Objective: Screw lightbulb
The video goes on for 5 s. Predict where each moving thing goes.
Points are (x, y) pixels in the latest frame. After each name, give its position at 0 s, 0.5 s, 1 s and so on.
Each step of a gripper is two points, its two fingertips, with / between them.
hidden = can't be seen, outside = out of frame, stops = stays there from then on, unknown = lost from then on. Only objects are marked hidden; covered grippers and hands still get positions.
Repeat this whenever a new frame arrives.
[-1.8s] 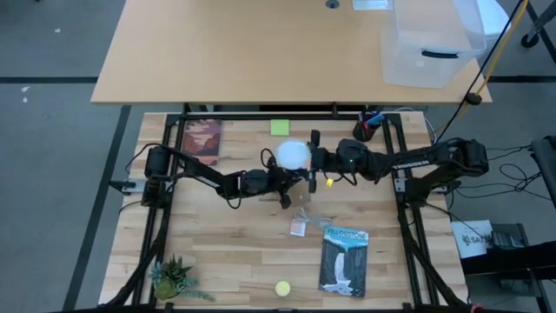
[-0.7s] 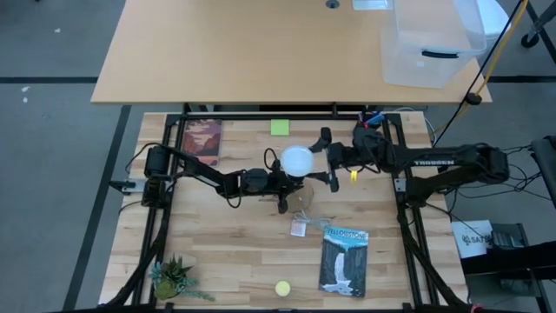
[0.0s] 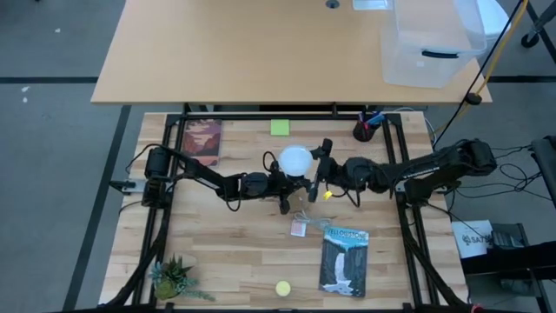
white light bulb: (295, 161) (293, 163) (294, 167) (296, 169) (298, 170) (299, 171) (298, 171) (296, 169) stops
robot's left gripper: (301, 188)/(301, 190) (301, 188)/(301, 189) (302, 194)/(302, 195) (302, 202)/(302, 204) (302, 204)/(302, 205) (302, 202)/(302, 204) (302, 196)/(302, 198) (301, 190)/(302, 192) (301, 187)/(301, 189) (301, 188)/(301, 190) (302, 196)/(302, 197)
robot's right gripper: (288, 172)/(295, 153) (288, 174)/(292, 157) (288, 176)/(289, 161) (294, 179)/(290, 165) (298, 182)/(294, 162) (305, 185)/(304, 165) (314, 188)/(319, 168) (300, 188)/(309, 170) (289, 179)/(298, 162) (285, 174)/(291, 159) (288, 177)/(290, 163)

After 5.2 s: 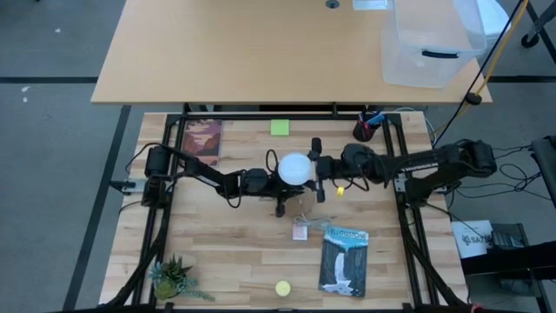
white light bulb: (295, 169) (300, 177) (299, 179) (296, 179) (301, 178) (300, 173) (296, 166) (293, 160) (290, 161) (291, 166) (292, 174)
robot's left gripper: (302, 198)/(302, 200) (301, 209)/(301, 211) (301, 211)/(301, 212) (302, 208)/(301, 210) (302, 208)/(302, 210) (302, 204)/(302, 206) (302, 189)/(302, 190) (298, 179)/(299, 181) (299, 181)/(299, 182) (302, 190)/(302, 191) (303, 200)/(303, 202)
robot's right gripper: (289, 178)/(289, 163) (295, 188)/(290, 174) (292, 189)/(286, 173) (291, 190)/(286, 170) (300, 193)/(294, 173) (312, 192)/(308, 172) (297, 186)/(300, 167) (284, 172)/(292, 154) (283, 168)/(290, 152) (284, 172)/(287, 157) (290, 179)/(288, 163)

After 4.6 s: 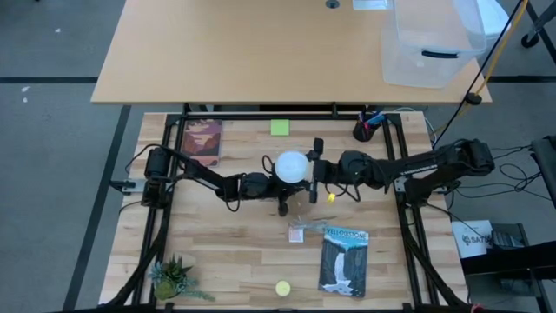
white light bulb: (291, 167) (293, 175) (294, 184) (291, 187) (291, 186) (295, 178) (300, 168) (299, 159) (296, 156) (294, 153) (292, 151)
lamp socket with round wooden base and cord: (294, 193) (294, 201) (294, 208) (293, 212) (293, 213) (294, 204) (295, 193) (295, 186) (294, 184) stops
robot's left gripper: (302, 192)/(302, 194) (302, 203)/(302, 204) (301, 214)/(300, 216) (300, 217)/(299, 219) (300, 217)/(299, 218) (303, 208)/(302, 209) (302, 189)/(302, 191) (299, 180)/(299, 182) (297, 176)/(298, 177) stops
robot's right gripper: (285, 174)/(288, 159) (290, 181)/(287, 166) (292, 193)/(285, 179) (288, 198)/(280, 184) (289, 198)/(280, 183) (289, 195)/(280, 177) (293, 180)/(290, 160) (291, 170)/(292, 151) (288, 163)/(293, 144) (289, 169)/(293, 146) (298, 168)/(305, 145)

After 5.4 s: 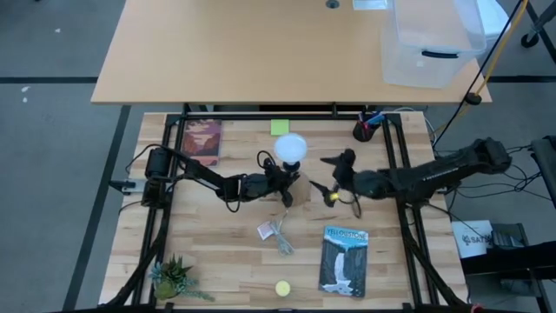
white light bulb: (290, 149) (291, 150) (292, 151) (291, 151) (292, 152) (291, 156) (293, 168) (295, 179) (296, 184) (297, 190) (299, 193)
lamp socket with round wooden base and cord: (292, 181) (292, 181) (293, 182) (293, 182) (293, 182) (292, 184) (293, 193) (295, 203) (294, 208) (293, 213) (293, 216)
robot's left gripper: (297, 175)/(298, 177) (297, 176)/(298, 178) (297, 176)/(298, 178) (297, 177)/(298, 178) (298, 178)/(298, 179) (300, 185)/(301, 187) (302, 197)/(302, 199) (300, 212)/(300, 213) (298, 219)/(297, 221) stops
robot's right gripper: (310, 180)/(321, 160) (298, 175)/(310, 156) (285, 167)/(299, 150) (287, 160)/(293, 151) (284, 161)/(290, 152) (284, 165)/(289, 156) (289, 174)/(291, 164) (289, 187)/(288, 178) (294, 199)/(290, 190) (295, 204)/(290, 194) (293, 206)/(285, 189)

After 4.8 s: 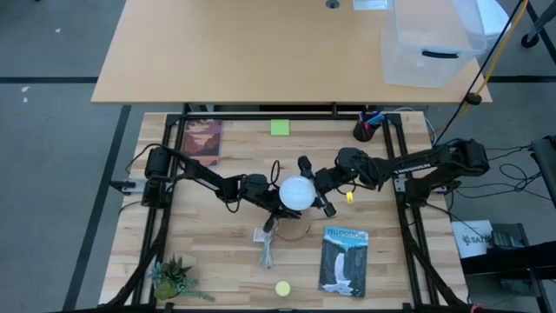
white light bulb: (297, 193) (301, 193) (304, 190) (300, 180) (298, 172) (298, 170) (297, 173) (297, 180) (298, 182) (299, 185) (300, 187)
lamp socket with round wooden base and cord: (293, 216) (294, 217) (295, 215) (295, 205) (295, 198) (295, 196) (295, 197) (296, 203) (296, 205) stops
robot's left gripper: (299, 221)/(298, 223) (300, 218)/(300, 219) (301, 216)/(301, 217) (303, 205)/(303, 207) (302, 189)/(302, 191) (301, 190)/(302, 192) (302, 196)/(303, 197) (303, 208)/(303, 210) (302, 213)/(302, 215) stops
robot's right gripper: (292, 205)/(286, 192) (295, 209)/(285, 189) (305, 202)/(296, 182) (304, 195)/(299, 174) (289, 189)/(292, 169) (287, 179)/(292, 159) (289, 179)/(291, 167) (290, 188)/(288, 176) (295, 198)/(290, 186) (290, 199)/(285, 186) (300, 206)/(290, 184)

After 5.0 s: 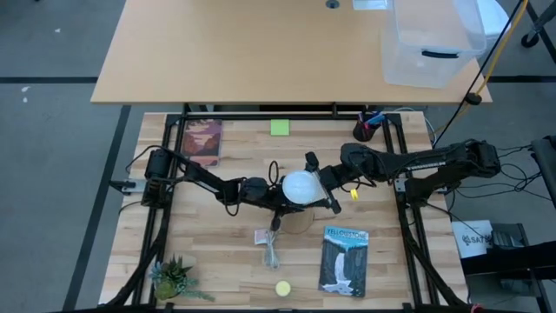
white light bulb: (300, 187) (300, 186) (297, 173) (294, 165) (291, 166) (292, 177) (300, 185) (306, 192) (304, 194) (301, 196) (300, 197)
lamp socket with round wooden base and cord: (295, 209) (295, 209) (295, 199) (295, 194) (294, 194) (294, 200) (295, 207) (294, 215) stops
robot's left gripper: (302, 215)/(301, 216) (303, 208)/(303, 210) (302, 195)/(302, 196) (300, 188)/(301, 190) (300, 189)/(301, 190) (303, 203)/(303, 205) (302, 214)/(301, 216) (299, 223)/(298, 224) (298, 225)/(297, 227) (299, 223)/(298, 225) (302, 211)/(302, 213)
robot's right gripper: (300, 206)/(290, 184) (306, 196)/(299, 174) (296, 189)/(298, 167) (288, 182)/(293, 160) (287, 176)/(289, 163) (289, 185)/(288, 172) (296, 193)/(291, 181) (302, 199)/(295, 188) (305, 207)/(297, 196) (301, 208)/(294, 196) (298, 212)/(289, 193)

